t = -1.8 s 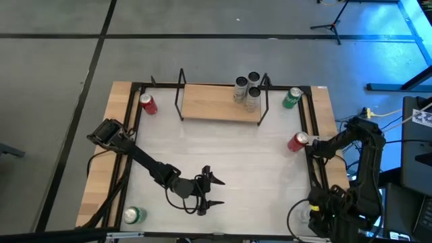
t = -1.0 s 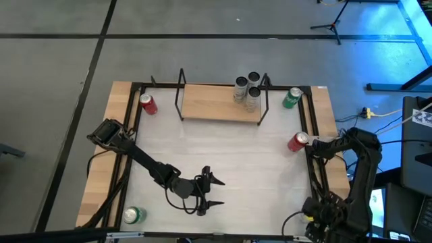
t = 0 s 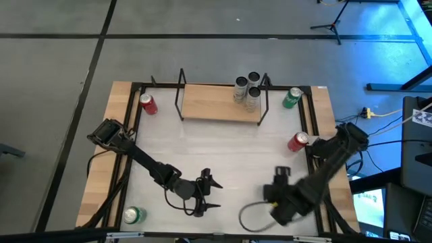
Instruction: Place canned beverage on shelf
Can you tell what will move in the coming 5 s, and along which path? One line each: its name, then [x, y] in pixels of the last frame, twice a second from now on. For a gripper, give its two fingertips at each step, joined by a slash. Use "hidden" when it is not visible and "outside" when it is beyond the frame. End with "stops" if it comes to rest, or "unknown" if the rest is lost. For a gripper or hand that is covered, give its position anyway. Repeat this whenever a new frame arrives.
silver can with dark top: hidden hidden hidden hidden [250, 183] [250, 183] [250, 183] [249, 180] [248, 178] stops
robot's left gripper: [223, 189]/[221, 206] [223, 188]/[220, 204] [223, 188]/[220, 204] [224, 185]/[222, 202] [224, 178]/[225, 195] [233, 172]/[235, 187] [240, 178]/[239, 193] [243, 175]/[242, 190] [244, 173]/[243, 189] [242, 182]/[239, 198] [238, 178]/[237, 194]
robot's right gripper: [273, 198]/[273, 185] [261, 185]/[258, 173] [255, 187]/[250, 175] [253, 191]/[247, 174] [267, 190]/[265, 174] [264, 187]/[268, 174] [256, 190]/[260, 177] [253, 185]/[257, 172] [252, 182]/[256, 169] [254, 177]/[258, 165] [257, 182]/[260, 169]

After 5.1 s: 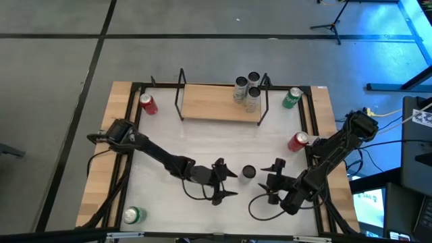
silver can with dark top: [246, 175] [246, 175] [246, 175] [246, 175] [247, 175] [247, 170] [245, 151] [243, 125] [240, 112] [238, 104] [238, 101]
robot's left gripper: [238, 178]/[237, 194] [246, 163]/[249, 179] [249, 160]/[254, 176] [250, 163]/[254, 179] [250, 162]/[254, 178] [252, 170]/[253, 181] [251, 142]/[250, 153] [249, 114]/[249, 124] [245, 101]/[245, 110] [242, 94]/[243, 103] [242, 91]/[244, 101]
robot's right gripper: [258, 183]/[261, 170] [265, 194]/[267, 180] [267, 199]/[269, 185] [267, 199]/[269, 184] [267, 198]/[269, 184] [267, 198]/[269, 184] [266, 197]/[268, 183] [266, 198]/[268, 184] [266, 199]/[267, 185] [266, 196]/[268, 182] [264, 195]/[267, 181]

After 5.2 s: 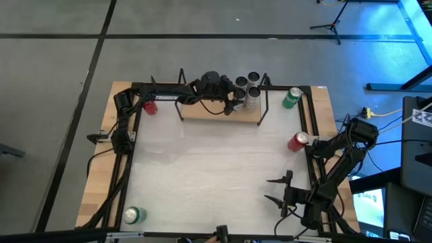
robot's left gripper: [242, 91]/[244, 101] [242, 91]/[245, 103] [241, 84]/[245, 98] [234, 98]/[235, 113] [183, 120]/[190, 135] [150, 103]/[164, 112] [140, 94]/[154, 100] [140, 92]/[154, 96] [141, 98]/[155, 102] [145, 101]/[157, 105] [146, 101]/[157, 105]
robot's right gripper: [265, 195]/[267, 182] [265, 195]/[267, 182] [264, 196]/[267, 182] [264, 197]/[266, 183] [254, 190]/[258, 177] [240, 176]/[243, 163] [243, 178]/[246, 166] stops

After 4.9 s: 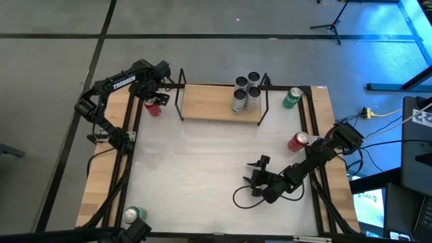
red soda can: [153, 107] [152, 105] [161, 98] [183, 96] [200, 94] [214, 92] [215, 90] [217, 89] [219, 90] stops
robot's left gripper: [146, 101]/[157, 105] [141, 100]/[152, 104] [150, 90]/[161, 94] [171, 90]/[180, 97] [193, 90]/[201, 98] [204, 81]/[212, 88] [205, 82]/[214, 88] [208, 81]/[217, 87] [213, 81]/[221, 87] [212, 82]/[220, 89] [216, 82]/[224, 90]

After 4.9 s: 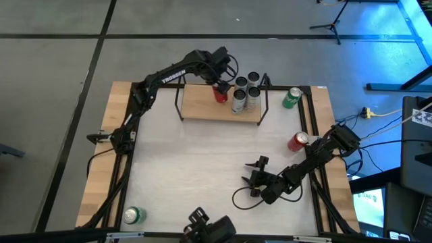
robot's left gripper: [215, 82]/[223, 89] [217, 82]/[226, 90] [217, 80]/[225, 88] [217, 80]/[225, 88] [216, 79]/[224, 87] [219, 79]/[229, 88] [216, 72]/[227, 83] [212, 91]/[220, 107] [202, 125]/[208, 142] [208, 141]/[210, 158] [207, 145]/[208, 162]
robot's right gripper: [242, 177]/[245, 165] [242, 177]/[245, 165] [242, 176]/[245, 165] [242, 177]/[245, 165] [242, 177]/[245, 165] [242, 177]/[245, 165] [242, 177]/[245, 165] [242, 176]/[245, 165] [247, 176]/[250, 164] [275, 146]/[282, 133] [283, 139]/[292, 129]

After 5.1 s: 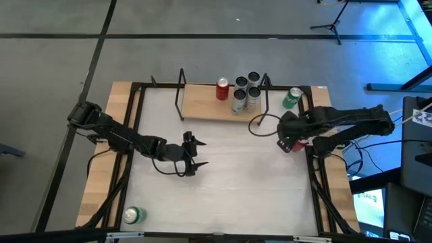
red soda can: [298, 142] [298, 142] [301, 144] [302, 147] [301, 151] [301, 153] [302, 153] [303, 152] [296, 170] [295, 204] [296, 226]
robot's right gripper: [284, 139]/[293, 130] [292, 136]/[301, 127] [298, 142]/[307, 134] [298, 148]/[307, 140] [290, 152]/[298, 143] [286, 150]/[294, 142] [295, 158]/[304, 149] [296, 155]/[303, 145] [290, 156]/[297, 146] [288, 180]/[293, 169] [296, 235]/[299, 222]

